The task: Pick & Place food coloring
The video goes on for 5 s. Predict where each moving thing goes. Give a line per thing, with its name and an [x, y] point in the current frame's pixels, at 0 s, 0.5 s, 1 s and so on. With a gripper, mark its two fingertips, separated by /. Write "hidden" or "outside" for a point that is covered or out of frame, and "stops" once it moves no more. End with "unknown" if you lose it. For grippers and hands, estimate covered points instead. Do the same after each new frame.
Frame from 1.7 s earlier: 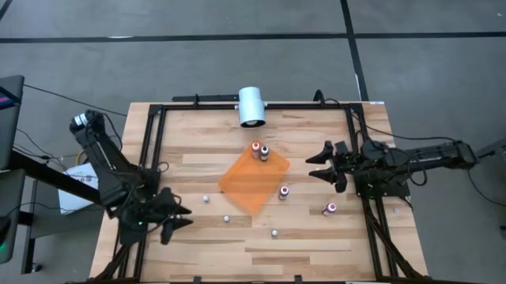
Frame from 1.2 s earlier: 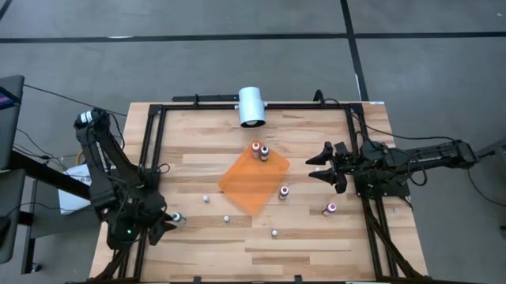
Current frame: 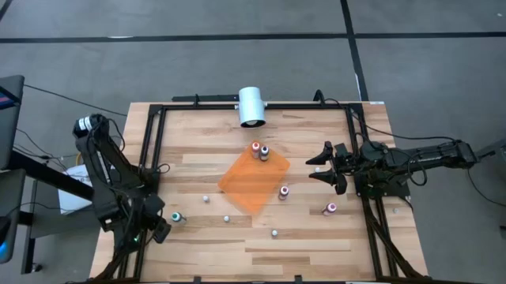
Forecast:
green food coloring bottle: [179, 219] [179, 219] [179, 219] [179, 219] [179, 219] [179, 218] [179, 217] [180, 215] [182, 210] [188, 192] [187, 189]
robot's left gripper: [165, 221]/[171, 226] [167, 220]/[173, 227] [167, 219]/[174, 230] [168, 217]/[175, 228] [168, 213]/[176, 224] [173, 207]/[182, 217] [175, 207]/[181, 215] [177, 208]/[182, 214] [181, 203]/[185, 208] [186, 187]/[188, 194] [184, 183]/[186, 191]

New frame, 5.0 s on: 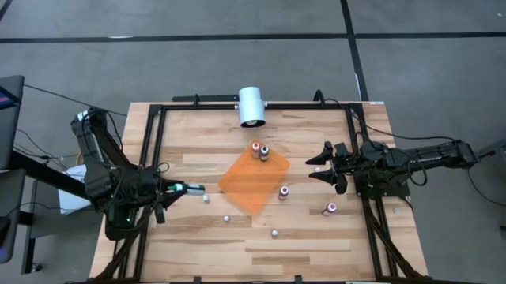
green food coloring bottle: [187, 189] [205, 178] [223, 167] [240, 160] hidden hidden hidden hidden hidden hidden hidden
robot's left gripper: [184, 183]/[186, 191] [192, 169]/[196, 174] [223, 158]/[227, 165] [240, 155]/[244, 162] [250, 148]/[256, 155] [252, 149]/[256, 155] [250, 155]/[254, 161] [250, 154]/[253, 160] [249, 151]/[253, 157] stops

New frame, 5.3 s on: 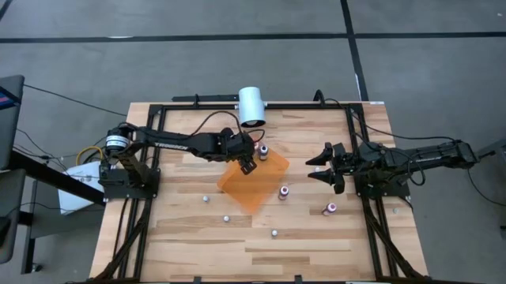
red food coloring bottle: [283, 193] [283, 193] [283, 193] [283, 193] [283, 193] [283, 193] [283, 193] [282, 194] [279, 197] [275, 201] [269, 191]
robot's left gripper: [245, 145]/[251, 154] [227, 143]/[233, 153] [224, 151]/[230, 161] [212, 159]/[214, 169] [200, 157]/[200, 167] [196, 161]/[196, 171] [197, 162]/[197, 171] stops
robot's right gripper: [308, 174]/[306, 164] [308, 174]/[306, 164] [308, 174]/[306, 164] [303, 182]/[301, 172] [294, 194]/[291, 183] [287, 195]/[286, 185] [283, 196]/[282, 186] [281, 196]/[280, 187] [281, 197]/[281, 193] [276, 203]/[275, 198] [268, 190]/[267, 185]

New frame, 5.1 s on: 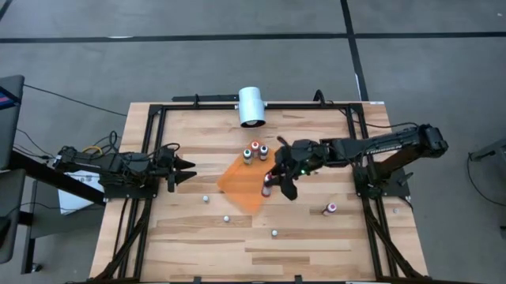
red food coloring bottle: [267, 185] [265, 172] [269, 166] [270, 162] stops
robot's left gripper: [196, 166]/[197, 173] [196, 166]/[197, 173] [196, 166]/[197, 173] [196, 166]/[197, 173] [196, 166]/[197, 173] [196, 166]/[197, 173] [196, 166]/[197, 173] [196, 166]/[197, 173] [197, 168]/[196, 177] [197, 172]/[195, 181] [196, 174]/[192, 184]
robot's right gripper: [265, 182]/[265, 177] [262, 165]/[264, 161] [269, 159]/[272, 155] [266, 160]/[269, 155] [266, 156]/[269, 153] [268, 156]/[270, 152] [275, 155]/[276, 151] [289, 165]/[290, 160] [300, 174]/[301, 169] [319, 186]/[319, 181] [331, 181]/[331, 177]

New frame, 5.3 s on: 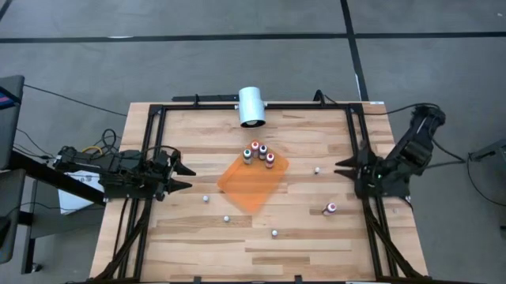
robot's right gripper: [335, 170]/[335, 165] [335, 163]/[336, 159] [353, 203]/[351, 199] [350, 204]/[350, 200] [345, 209]/[344, 200] [339, 215]/[337, 206] [339, 220]/[338, 209] [335, 213]/[335, 202] [332, 211]/[333, 199] stops

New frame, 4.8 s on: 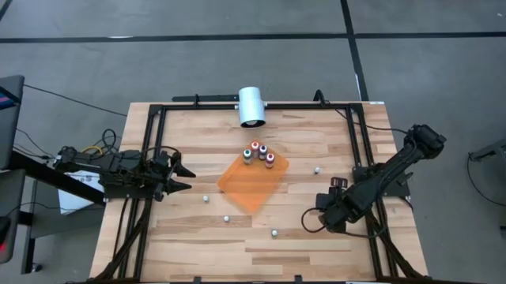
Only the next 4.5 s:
pink food coloring bottle: hidden hidden hidden hidden hidden hidden hidden [293, 182] [289, 180] [285, 166]
robot's right gripper: [328, 211]/[329, 200] [330, 211]/[331, 201] [330, 210]/[331, 203] [330, 210]/[330, 203] [327, 206]/[328, 199] [319, 202]/[320, 195] [309, 190]/[309, 183] [300, 181]/[299, 174] [297, 179]/[296, 171] [291, 168]/[292, 161]

